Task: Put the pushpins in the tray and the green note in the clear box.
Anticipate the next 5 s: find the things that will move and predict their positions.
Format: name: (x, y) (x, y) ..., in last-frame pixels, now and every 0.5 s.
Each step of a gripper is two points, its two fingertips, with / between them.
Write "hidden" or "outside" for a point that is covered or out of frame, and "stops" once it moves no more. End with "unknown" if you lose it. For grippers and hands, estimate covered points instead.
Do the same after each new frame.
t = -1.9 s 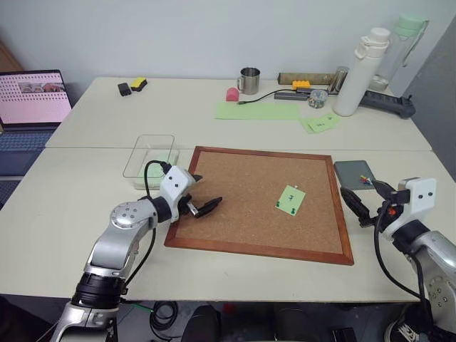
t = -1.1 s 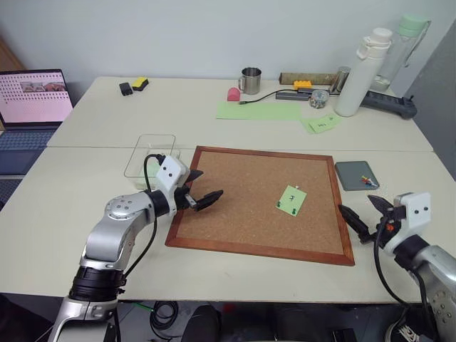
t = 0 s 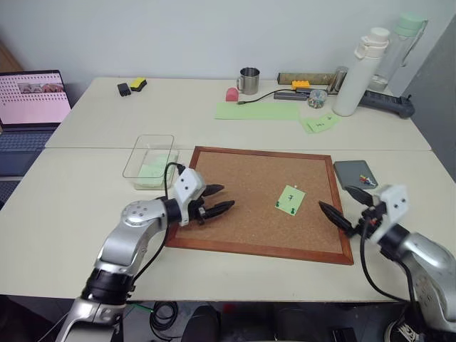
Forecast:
white pushpin: (296, 187) (296, 187) (296, 187) (295, 187) hidden hidden hidden hidden hidden (351, 174) (351, 174)
left gripper: (224, 187)/(235, 202) (242, 197)/(246, 201) (246, 205)/(248, 207) (246, 207)/(248, 209) (245, 206)/(247, 208) (245, 206)/(247, 208) (244, 207)/(246, 209) (242, 207)/(244, 209) stops
right gripper: (318, 202)/(346, 187) (288, 195)/(309, 180) (280, 191)/(298, 179) (285, 188)/(293, 182) (286, 179)/(290, 176) (292, 176)/(295, 174) (334, 169)/(337, 167) (342, 166)/(355, 163) (310, 185)/(322, 177) (283, 209)/(291, 199) (281, 212)/(286, 204)

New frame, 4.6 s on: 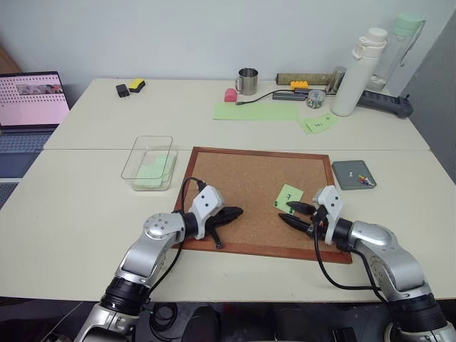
green paper note: (289, 199) (289, 199) (289, 199) (289, 199) (289, 199) (289, 199) (289, 199) (289, 199) (289, 199) (288, 192) (284, 187)
green pushpin: (291, 210) hidden hidden hidden hidden hidden hidden (347, 174) stops
left gripper: (242, 209)/(244, 211) (242, 209)/(244, 212) (242, 210)/(244, 212) (242, 211)/(244, 213) (242, 211)/(244, 213) (242, 211)/(244, 213) (242, 211)/(244, 213) (242, 212)/(244, 214) (241, 212)/(242, 214) (235, 205)/(238, 209) (231, 188)/(237, 194)
right gripper: (278, 214)/(286, 203) (281, 212)/(287, 205) (285, 210)/(288, 206) (300, 187)/(303, 184) (337, 173)/(339, 171) (330, 175)/(340, 171) (286, 185)/(297, 175) (266, 202)/(276, 192) (269, 204)/(271, 200) (274, 197)/(276, 194) (277, 194)/(279, 190)

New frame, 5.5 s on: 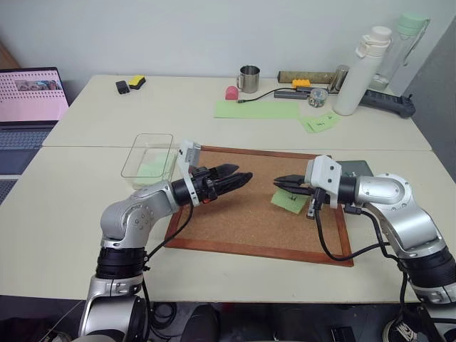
green paper note: (290, 199) (272, 183) (267, 181) (266, 180) (264, 178) (267, 176) (297, 185) (295, 187) (212, 135) (144, 140) (154, 167)
left gripper: (239, 167)/(253, 175) (253, 177)/(265, 192) (261, 175)/(272, 191) (267, 175)/(272, 181) (268, 174)/(270, 176) (270, 173)/(272, 175) (301, 182)/(304, 186) (299, 184)/(301, 188) (213, 132)/(217, 133) (141, 133)/(147, 134) (146, 141)/(163, 144)
right gripper: (273, 183)/(274, 180) (269, 165)/(271, 160) (261, 159)/(262, 155) (260, 158)/(262, 154) (263, 157)/(265, 152) (290, 157)/(292, 153) (348, 170)/(351, 167) (349, 167)/(363, 165) (300, 167)/(311, 157) (261, 163)/(270, 148) (264, 165)/(274, 151)

